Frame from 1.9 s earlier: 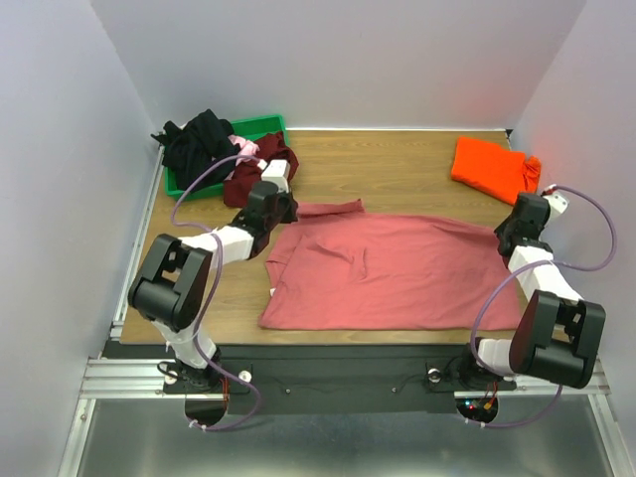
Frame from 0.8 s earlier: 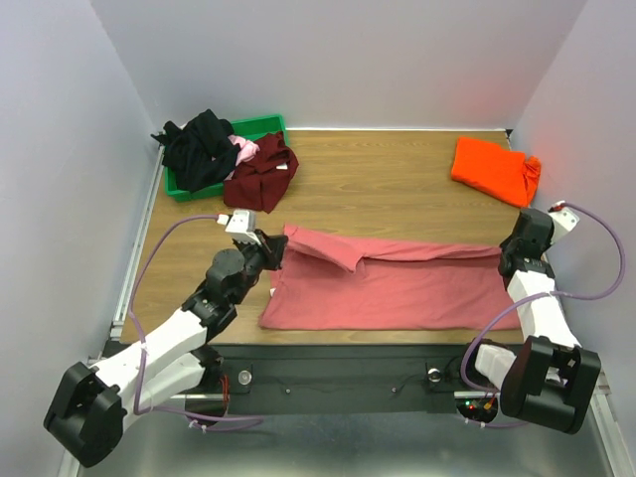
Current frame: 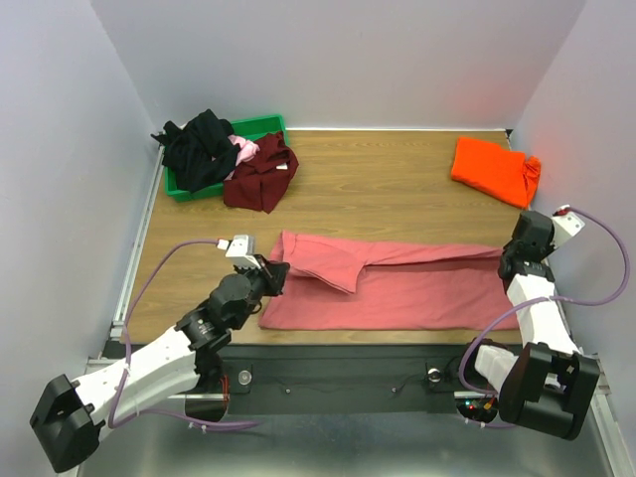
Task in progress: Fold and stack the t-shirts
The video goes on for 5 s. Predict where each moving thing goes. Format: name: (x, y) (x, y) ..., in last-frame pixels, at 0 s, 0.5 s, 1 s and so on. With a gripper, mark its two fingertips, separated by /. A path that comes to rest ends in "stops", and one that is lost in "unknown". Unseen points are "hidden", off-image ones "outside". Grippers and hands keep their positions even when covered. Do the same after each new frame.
salmon pink t-shirt: (390, 284) (390, 284) (390, 284) (390, 284) (395, 280) (399, 269) (399, 265) (402, 262) (403, 259) (402, 257) (393, 255)
robot's left gripper: (287, 263)/(287, 263) (284, 277)/(309, 279) (301, 255)/(334, 258) (298, 251)/(328, 251) (314, 236)/(343, 235) (336, 199)/(363, 199) (340, 175)/(369, 177) (319, 210)/(348, 213) (328, 208)/(355, 211) (339, 190)/(365, 192) (349, 172)/(374, 175)
robot's right gripper: (527, 248)/(527, 248) (518, 233)/(538, 253) (475, 218)/(497, 232) (412, 235)/(435, 241) (409, 245)/(433, 252) (410, 245)/(433, 252) (409, 236)/(432, 244) (400, 248)/(424, 254) (401, 251)/(425, 257) (392, 251)/(415, 257) (372, 253)/(396, 258)

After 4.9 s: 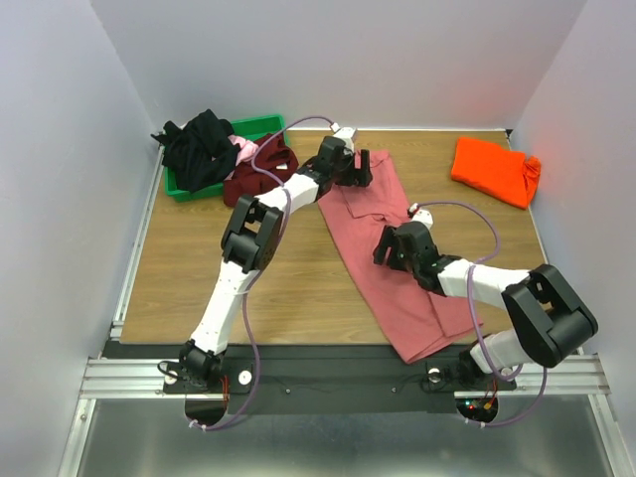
salmon pink t-shirt: (394, 255) (392, 255) (391, 255) (389, 252) (382, 245) (374, 239) (374, 238) (373, 233) (371, 230) stops
robot's left gripper: (348, 174)/(373, 177) (333, 156)/(361, 161) (331, 206)/(356, 209) (336, 196)/(361, 198) (336, 183)/(360, 183) (334, 173)/(358, 174) (337, 176)/(362, 179) (345, 193)/(369, 197) (343, 192)/(367, 196) (333, 204)/(362, 212) (303, 267)/(332, 271)
robot's right gripper: (374, 253)/(398, 257) (381, 246)/(405, 252) (389, 268)/(414, 273) (381, 268)/(406, 272) (372, 260)/(397, 264) (366, 255)/(391, 259) (369, 262)/(394, 266) (365, 259)/(390, 263) (363, 257)/(388, 260) (381, 266)/(409, 270) (397, 297)/(424, 304)

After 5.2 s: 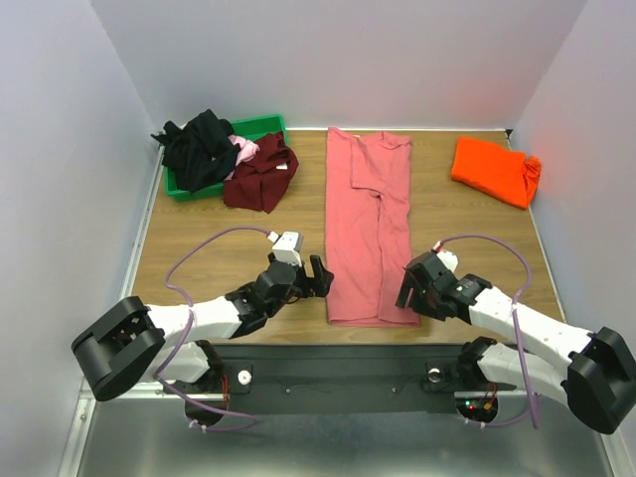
robot's left gripper: (305, 271)/(333, 274) (308, 273)/(335, 277) (308, 273)/(336, 277) (308, 280)/(336, 284) (316, 283)/(342, 288) (318, 291)/(337, 295) (320, 302)/(334, 305) (321, 308)/(333, 311) (324, 312)/(335, 314) (332, 313)/(332, 313) (334, 305)/(334, 305)
robot's right gripper: (399, 303)/(424, 311) (410, 306)/(429, 315) (413, 314)/(425, 319) (417, 319)/(419, 320) (415, 317)/(415, 317) (413, 317)/(413, 317) (412, 317)/(412, 317) (411, 317)/(411, 317) (411, 317)/(411, 317) (409, 312)/(409, 312) (406, 301)/(406, 301)

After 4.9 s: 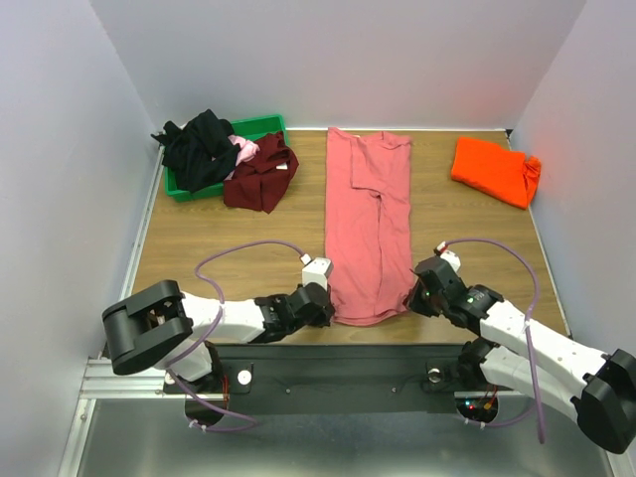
salmon pink t-shirt: (369, 227) (369, 222) (368, 211) (368, 203) (367, 197) (366, 193) (366, 190) (365, 187) stops
robot's left gripper: (333, 309)/(333, 309) (335, 295)/(335, 295) (333, 270)/(333, 270) (331, 247)/(331, 247) (333, 218)/(333, 218) (331, 205)/(331, 205) (328, 200)/(328, 200) (329, 193)/(329, 193) (330, 190)/(330, 190) (315, 188)/(337, 187) (325, 189)/(352, 192)
robot's right gripper: (406, 303)/(406, 303) (407, 290)/(407, 290) (409, 268)/(409, 268) (400, 244)/(400, 244) (405, 220)/(405, 220) (398, 205)/(398, 205) (398, 205)/(398, 205) (400, 198)/(400, 198) (400, 198)/(400, 198) (397, 194)/(407, 196) (381, 177)/(401, 181)

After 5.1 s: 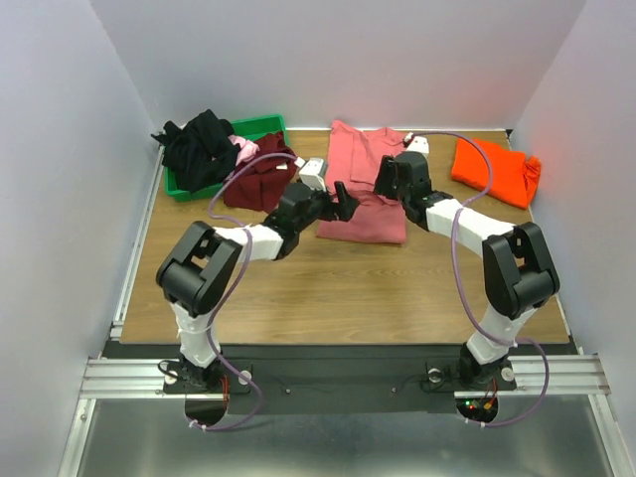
salmon pink t-shirt: (365, 184) (365, 184) (365, 188) (364, 190) (363, 192) (363, 192) (363, 192) (363, 194) (363, 194) (362, 195) (360, 206)
robot's left gripper: (332, 197)/(358, 201) (343, 218)/(367, 222) (341, 224)/(366, 229) (338, 229)/(365, 234) (337, 227)/(365, 235) (310, 231)/(340, 234) (301, 228)/(331, 229) (302, 230)/(331, 231) (308, 244)/(330, 245) (320, 244)/(325, 244) (320, 252)/(320, 252)
robot's right gripper: (378, 181)/(398, 184) (367, 191)/(387, 193) (359, 201)/(377, 203) (361, 187)/(380, 189) (379, 173)/(403, 176) (400, 235)/(422, 240) (394, 239)/(413, 244) (399, 248)/(406, 250) (400, 248)/(401, 248) (399, 246)/(400, 246) (399, 257)/(400, 257)

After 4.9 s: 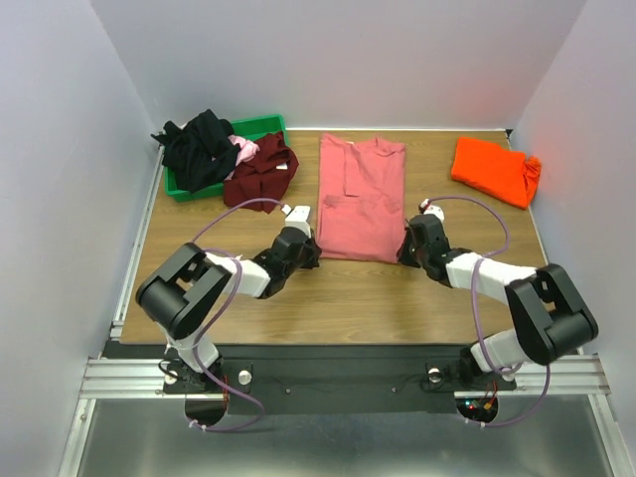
salmon pink t-shirt: (361, 200) (356, 222) (352, 237) (349, 234) (349, 225) (352, 224) (354, 221) (355, 215) (354, 208) stops
robot's left gripper: (320, 250)/(320, 250) (322, 265)/(322, 265) (324, 282)/(324, 282) (320, 264)/(320, 264) (311, 240)/(311, 240) (313, 224)/(313, 224) (310, 211)/(310, 211) (312, 194)/(312, 194) (292, 180)/(320, 178) (308, 181)/(337, 182) (302, 205)/(330, 205)
robot's right gripper: (399, 254)/(400, 254) (397, 275)/(397, 275) (399, 287)/(400, 287) (404, 238)/(404, 238) (395, 207)/(396, 207) (397, 193)/(397, 193) (389, 182)/(390, 182) (384, 173)/(385, 173) (373, 161)/(397, 162) (380, 165)/(407, 167) (392, 180)/(410, 184)

